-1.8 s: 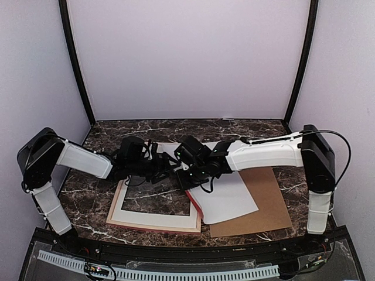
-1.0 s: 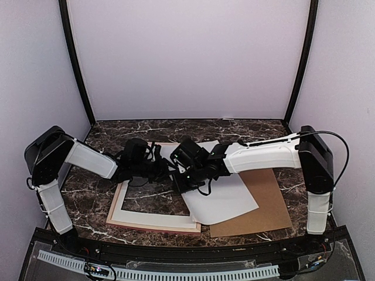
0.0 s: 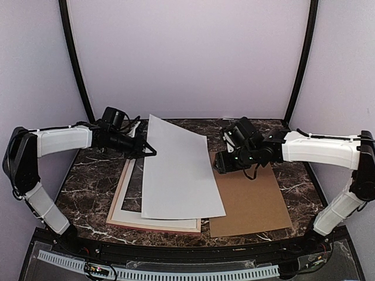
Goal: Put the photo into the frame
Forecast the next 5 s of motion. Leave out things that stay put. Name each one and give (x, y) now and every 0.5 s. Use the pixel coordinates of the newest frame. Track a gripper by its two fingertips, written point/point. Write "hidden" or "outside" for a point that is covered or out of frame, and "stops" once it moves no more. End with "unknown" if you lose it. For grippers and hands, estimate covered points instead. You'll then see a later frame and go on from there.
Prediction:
white photo sheet: (178, 172) (167, 178) (159, 182) (162, 181) (161, 183) stops
robot's left gripper: (156, 154)/(156, 154) (136, 163)/(137, 163) (135, 163)/(135, 163) (137, 161)/(137, 161) (137, 164)/(139, 164) (131, 165)/(142, 163) (122, 155)/(136, 154) (141, 147)/(156, 147) (195, 180)/(210, 185) (213, 195)/(229, 201) (206, 187)/(222, 194)
robot's right gripper: (214, 166)/(228, 163) (220, 167)/(234, 163) (220, 171)/(236, 166) (219, 172)/(235, 167) (219, 173)/(236, 168) (219, 174)/(237, 169) (223, 170)/(244, 164) (251, 163)/(273, 164) (270, 179)/(289, 187) (268, 179)/(286, 187) (268, 178)/(285, 186)

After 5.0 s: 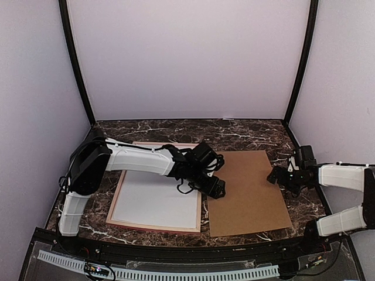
white photo sheet: (161, 184) (156, 183) (151, 182) stops
wooden picture frame: (161, 184) (156, 183) (151, 182) stops
brown backing board: (243, 191) (242, 191) (241, 191) (239, 189) (239, 179) (235, 173) (230, 168) (220, 170) (215, 171) (216, 171) (210, 172)
robot's left gripper: (206, 188)/(223, 194) (199, 183)/(216, 189) (202, 184)/(219, 189) (200, 183)/(217, 186) (200, 181)/(217, 183) (205, 179)/(222, 180) (208, 184)/(224, 186) (204, 170)/(220, 172) (200, 158)/(215, 159) (200, 151)/(213, 150) (200, 141)/(213, 139)
robot's right gripper: (268, 178)/(285, 186) (266, 176)/(282, 184) (263, 176)/(276, 184) (265, 174)/(274, 181) (268, 152)/(272, 158) (262, 138)/(265, 144) (238, 135)/(239, 140) (230, 141)/(232, 147) (228, 148)/(233, 154) (227, 174)/(234, 179) (224, 180)/(231, 185)

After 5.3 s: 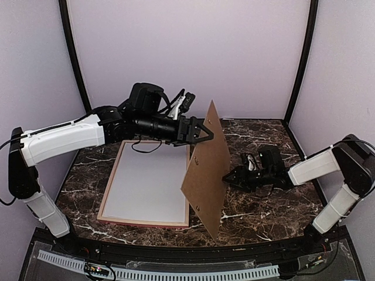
brown backing board: (207, 173) (205, 172) (202, 172) (183, 173) (160, 165) (144, 159) (144, 168) (146, 168) (147, 168) stops
robot's left gripper: (201, 140)/(213, 137) (204, 144)/(211, 143) (197, 142)/(200, 142) (180, 149)/(181, 149) (129, 139)/(129, 138) (114, 143)/(114, 142) (116, 149)/(116, 148) (119, 149)/(119, 149) (120, 150)/(120, 150) (118, 152)/(118, 152) (118, 155)/(118, 154)
robot's right gripper: (223, 179)/(230, 185) (223, 179)/(229, 185) (224, 179)/(231, 185) (232, 156)/(243, 162) (235, 156)/(248, 162) (232, 161)/(245, 167) (230, 163)/(243, 169) (230, 165)/(243, 170) stops

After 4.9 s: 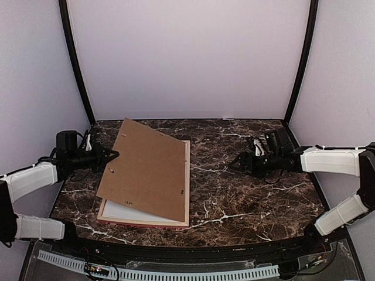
white photo sheet: (149, 181) (152, 181) (155, 180) (160, 180) (169, 184) (178, 188) (187, 189) stops
wooden picture frame: (149, 181) (152, 181) (155, 180) (160, 180) (169, 184) (178, 189) (187, 190) (190, 189) stops
brown backing board: (146, 171) (149, 172) (152, 173) (157, 173) (167, 179) (178, 185) (187, 188) (190, 188) stops
robot's left gripper: (118, 155)/(118, 154) (120, 155)/(120, 155) (123, 158)/(123, 158) (128, 159)/(129, 158) (137, 168)/(138, 166) (145, 183)/(148, 180) (155, 193)/(160, 189) (156, 191)/(162, 187) stops
robot's right gripper: (229, 166)/(242, 171) (229, 168)/(242, 173) (228, 168)/(241, 174) (227, 169)/(240, 175) (226, 170)/(239, 176) (215, 179)/(229, 184) (215, 175)/(229, 179) (219, 168)/(234, 171) (213, 162)/(229, 162) (211, 166)/(226, 164) (210, 166)/(224, 164)

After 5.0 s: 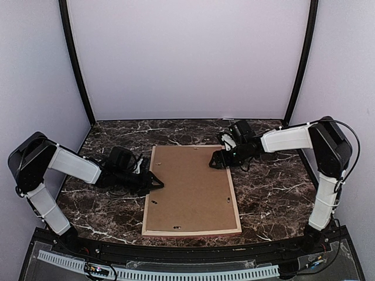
robot's left gripper: (157, 190)/(163, 186) (157, 190)/(163, 185) (156, 190)/(163, 185) (156, 189)/(165, 183) (155, 189)/(165, 183) (151, 189)/(162, 183) (145, 187)/(157, 182) (140, 181)/(154, 177) (136, 173)/(155, 171) (134, 171)/(153, 169) (134, 169)/(153, 168)
robot's right gripper: (210, 166)/(224, 164) (209, 170)/(222, 169) (210, 165)/(224, 165) (195, 170)/(209, 170) (189, 179)/(202, 179) (189, 180)/(202, 179) (189, 181)/(202, 180) (191, 182)/(204, 180) (207, 167)/(223, 166) (219, 173)/(233, 171) (223, 177)/(230, 176)

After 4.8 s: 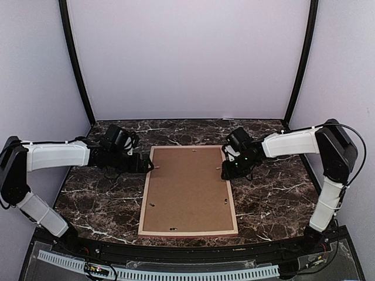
wooden picture frame: (187, 190) (187, 190) (193, 193) (193, 193) (193, 193) (194, 193) (195, 193) (195, 193) (197, 189) (198, 185) (198, 185)
brown backing board: (187, 189) (187, 189) (193, 193) (193, 193) (193, 193) (194, 193) (195, 193) (195, 193) (197, 189) (198, 185) (198, 184)
robot's left gripper: (134, 168)/(153, 167) (135, 163)/(155, 163) (142, 165)/(161, 167) (145, 169)/(162, 172) (150, 169)/(160, 170) (151, 170)/(158, 170) (150, 174)/(157, 174) (148, 176)/(159, 175) (144, 184)/(159, 185) (149, 192)/(165, 196) (155, 192)/(171, 198)
robot's right gripper: (222, 177)/(231, 176) (225, 177)/(229, 177) (229, 179)/(232, 179) (229, 179)/(232, 179) (229, 178)/(232, 178) (230, 177)/(233, 177) (230, 177)/(233, 177) (230, 177)/(233, 177) (231, 175)/(234, 175) (234, 170)/(237, 171) (234, 170)/(236, 170)

